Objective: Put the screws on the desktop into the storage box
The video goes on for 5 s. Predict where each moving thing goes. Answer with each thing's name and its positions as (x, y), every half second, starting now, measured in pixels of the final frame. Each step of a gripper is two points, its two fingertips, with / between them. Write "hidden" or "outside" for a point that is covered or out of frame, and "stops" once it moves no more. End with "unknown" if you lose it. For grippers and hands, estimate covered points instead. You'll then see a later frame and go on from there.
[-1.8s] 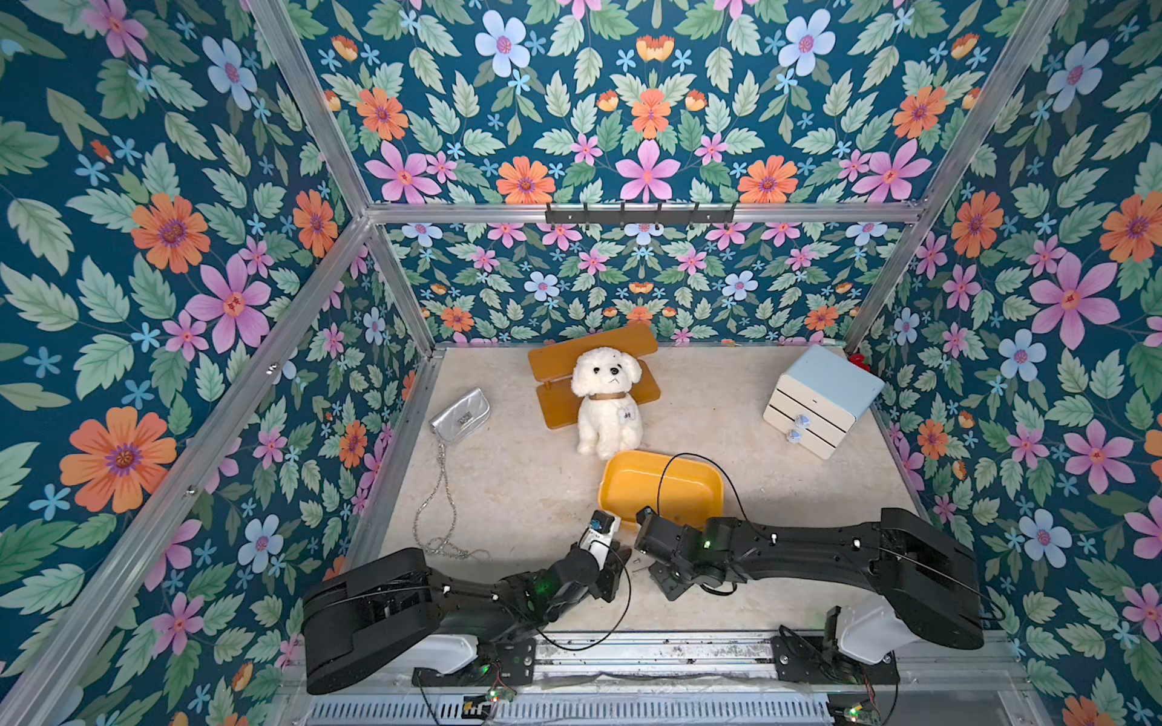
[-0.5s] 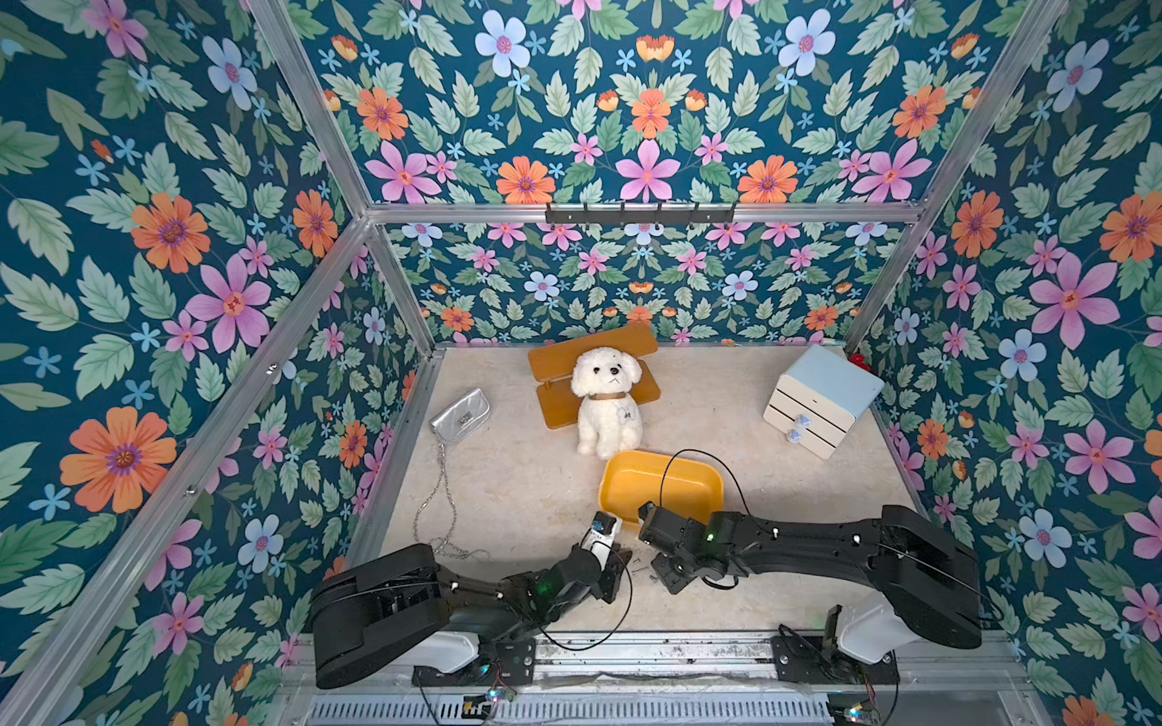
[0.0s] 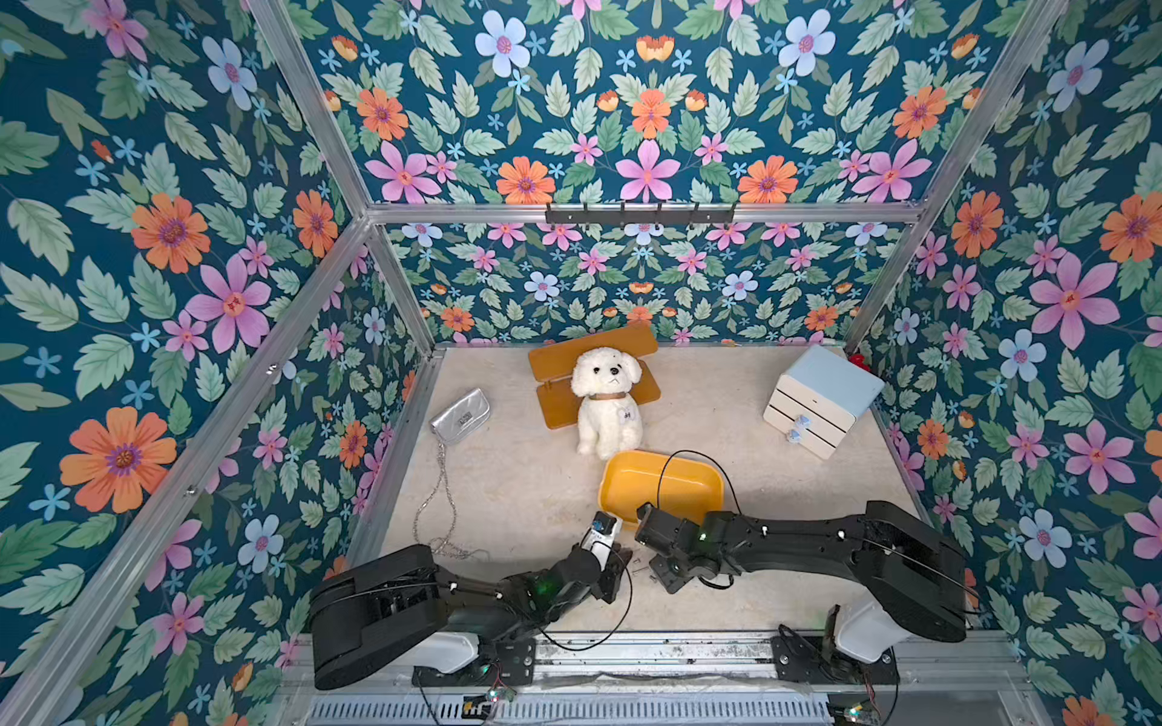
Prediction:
right gripper: (657, 563)/(666, 572) (659, 564)/(665, 570) (658, 550)/(663, 556) (662, 523)/(670, 530) (666, 507)/(675, 517) (656, 550)/(667, 561) (651, 564)/(662, 575) (651, 565)/(659, 573) (654, 566)/(659, 572) (656, 555)/(661, 560) (664, 521)/(671, 527)

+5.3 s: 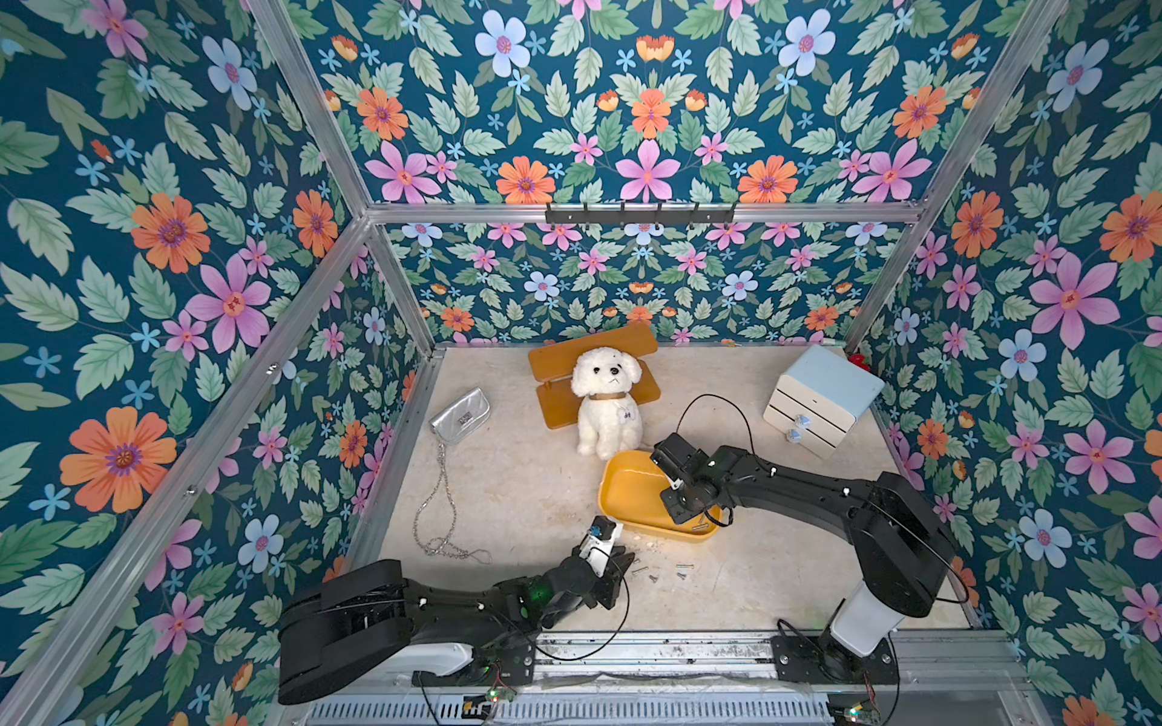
left gripper: (617, 546)/(635, 554) (612, 551)/(630, 559) (603, 550)/(622, 557) (601, 552)/(619, 559) (601, 552)/(619, 559) (603, 552)/(621, 559) (619, 560)/(637, 569) (630, 566)/(647, 575) (630, 561)/(645, 569) stops
right gripper: (672, 501)/(681, 510) (665, 549)/(676, 559) (653, 579)/(665, 590) (648, 576)/(659, 585) (652, 577)/(657, 582) (652, 576)/(657, 581) (668, 546)/(673, 552) (678, 517)/(683, 523) (677, 510)/(686, 521) (679, 515)/(690, 526) (673, 528)/(685, 538)

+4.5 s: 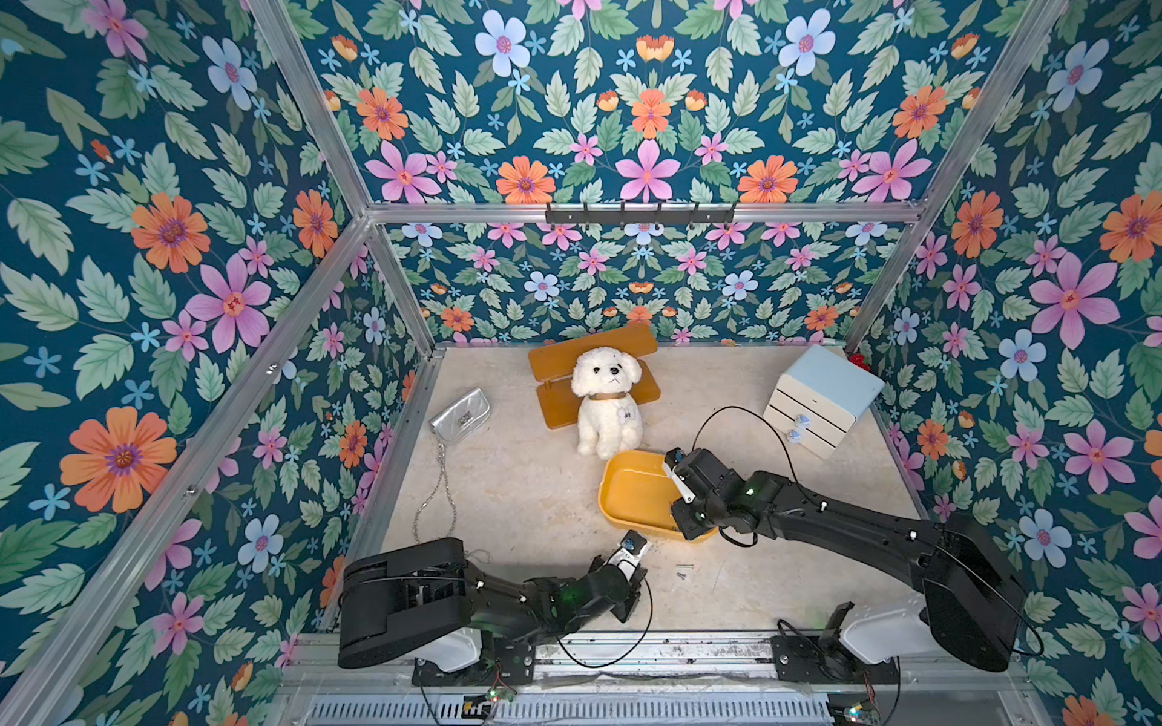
left gripper: (632, 561)/(648, 570) (627, 553)/(645, 562) (613, 542)/(634, 550) (599, 540)/(623, 547) (592, 537)/(617, 544) (589, 536)/(615, 543) (591, 536)/(615, 544) (605, 542)/(627, 550) (625, 547)/(644, 557) (635, 548)/(653, 559) (635, 548)/(651, 559)
right gripper: (679, 515)/(690, 526) (673, 528)/(685, 538) (664, 548)/(677, 559) (646, 562)/(658, 573) (636, 568)/(645, 577) (639, 569)/(646, 576) (652, 556)/(657, 562) (668, 521)/(676, 529) (674, 533)/(684, 543) (677, 574)/(688, 585) (675, 577)/(685, 587)

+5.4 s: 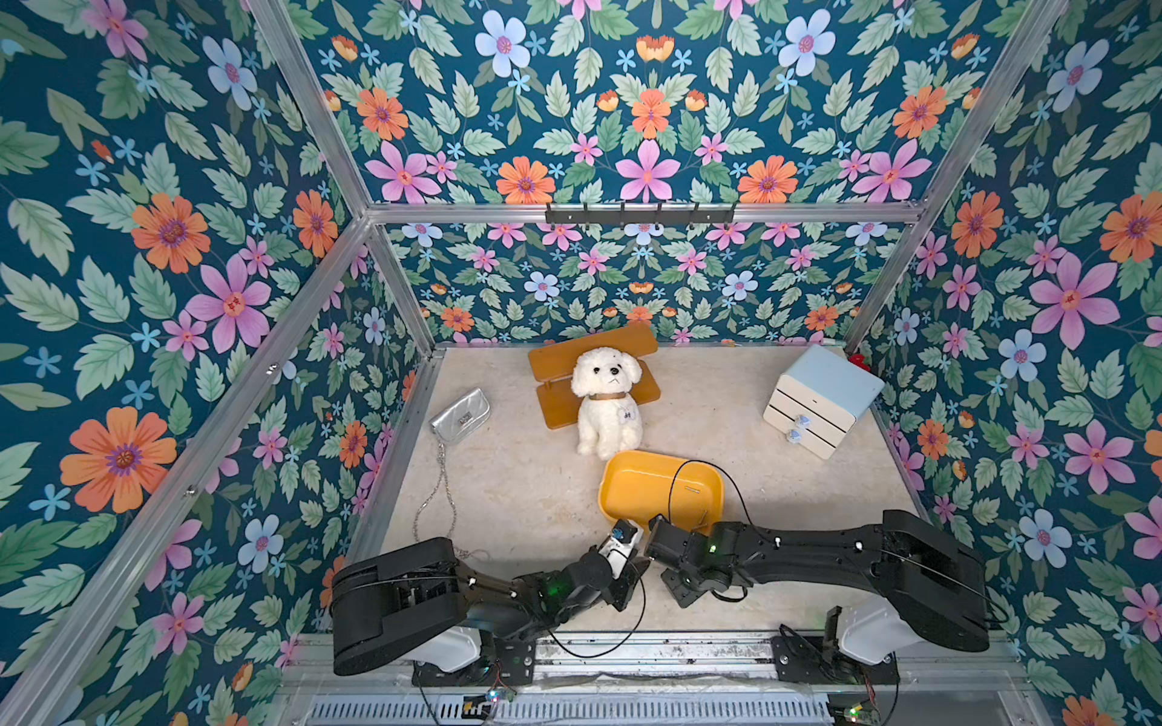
left gripper: (634, 548)/(650, 559) (633, 549)/(649, 560) (632, 551)/(648, 562) (632, 551)/(648, 563) (630, 549)/(647, 560) (620, 546)/(639, 555) (613, 544)/(633, 554) (609, 538)/(631, 546) (594, 541)/(614, 548) (583, 544)/(605, 550) (574, 548)/(595, 552)
right gripper: (675, 575)/(681, 581) (675, 559)/(681, 564) (676, 534)/(682, 541) (682, 524)/(691, 533) (689, 559)/(700, 569) (678, 560)/(689, 570) (676, 559)/(683, 566) (672, 535)/(678, 540) (669, 506)/(674, 511) (666, 495)/(677, 506) (635, 556)/(647, 567)

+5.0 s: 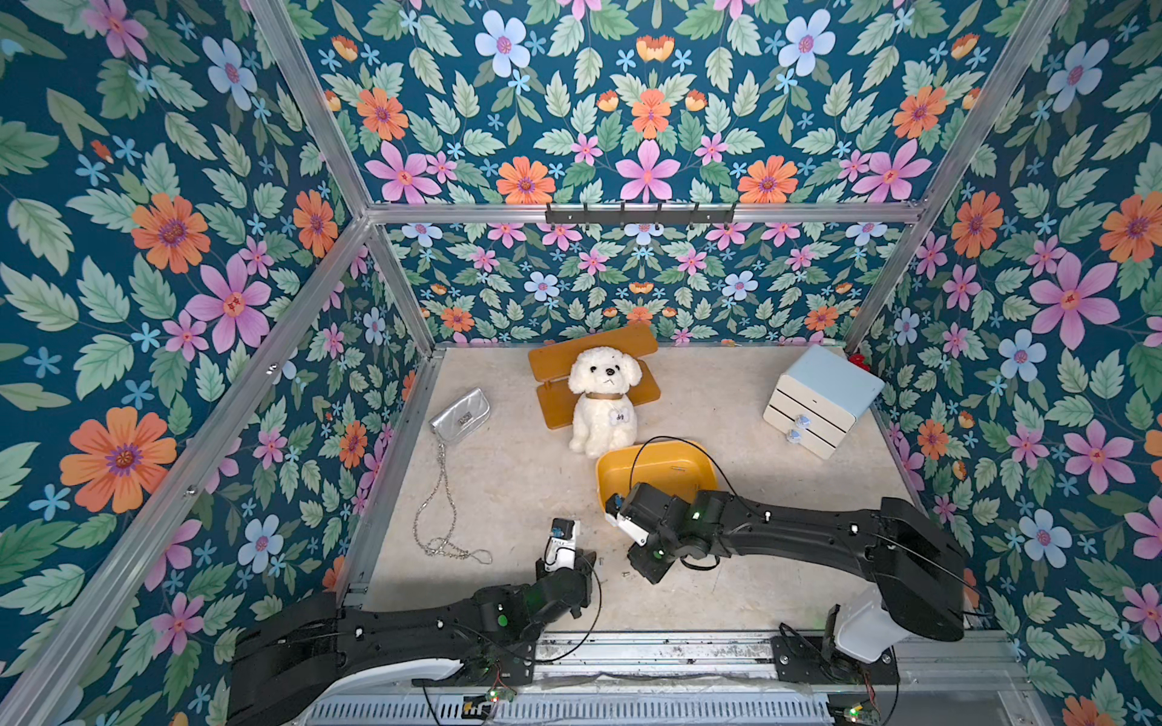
left gripper: (574, 548)/(596, 552) (572, 551)/(594, 554) (572, 552)/(595, 555) (572, 552)/(596, 555) (574, 551)/(598, 554) (579, 550)/(602, 554) (583, 546)/(605, 551) (565, 518)/(585, 519) (536, 476)/(552, 473) (526, 460)/(543, 456) (527, 462)/(545, 458)
right gripper: (635, 555)/(648, 566) (624, 563)/(635, 573) (620, 567)/(629, 575) (622, 569)/(628, 575) (625, 560)/(630, 566) (635, 521)/(641, 526) (642, 488)/(650, 496) (624, 511)/(636, 522) (599, 549)/(612, 560) (592, 557)/(603, 568) (594, 558)/(602, 566)

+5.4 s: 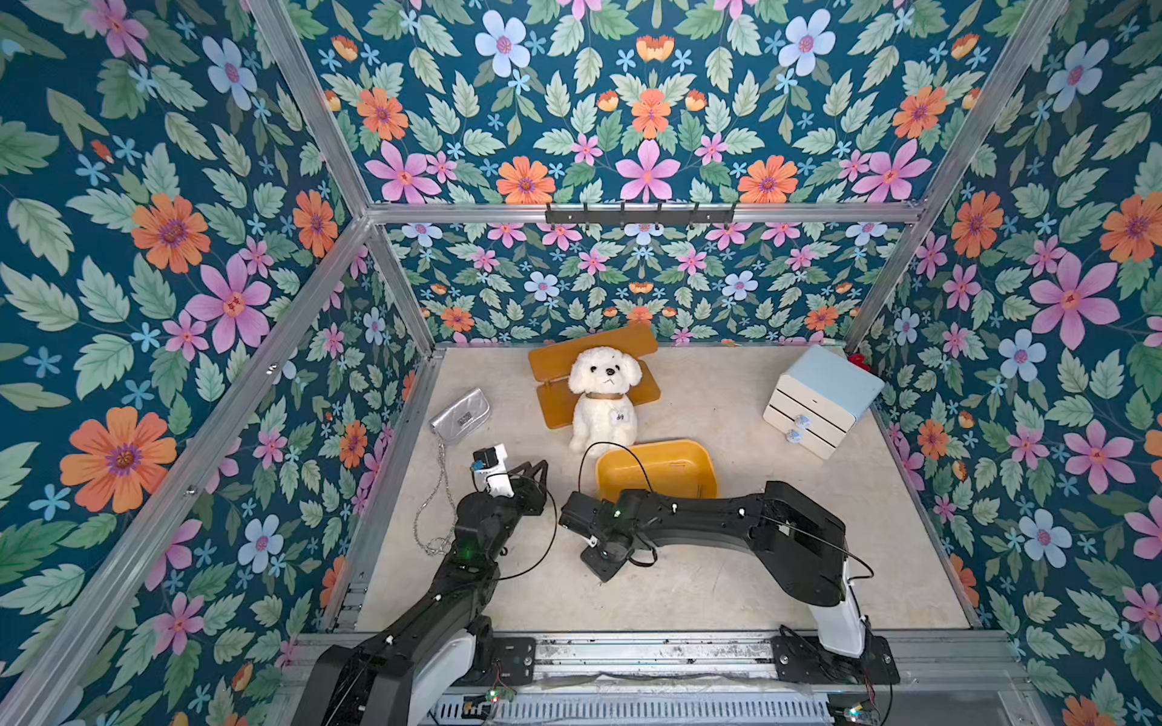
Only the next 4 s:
left gripper: (528, 465)/(546, 461) (533, 467)/(550, 465) (538, 470)/(554, 468) (561, 469)/(574, 472) (590, 467)/(600, 473) (571, 446)/(585, 449) (523, 429)/(540, 429) (493, 438)/(512, 438) (490, 441)/(510, 441)
right gripper: (596, 559)/(601, 564) (599, 558)/(604, 564) (604, 556)/(609, 561) (628, 522)/(633, 527) (647, 489)/(655, 497) (688, 463)/(697, 476) (746, 444)/(753, 461) (772, 455)/(777, 471) (786, 452)/(786, 470)

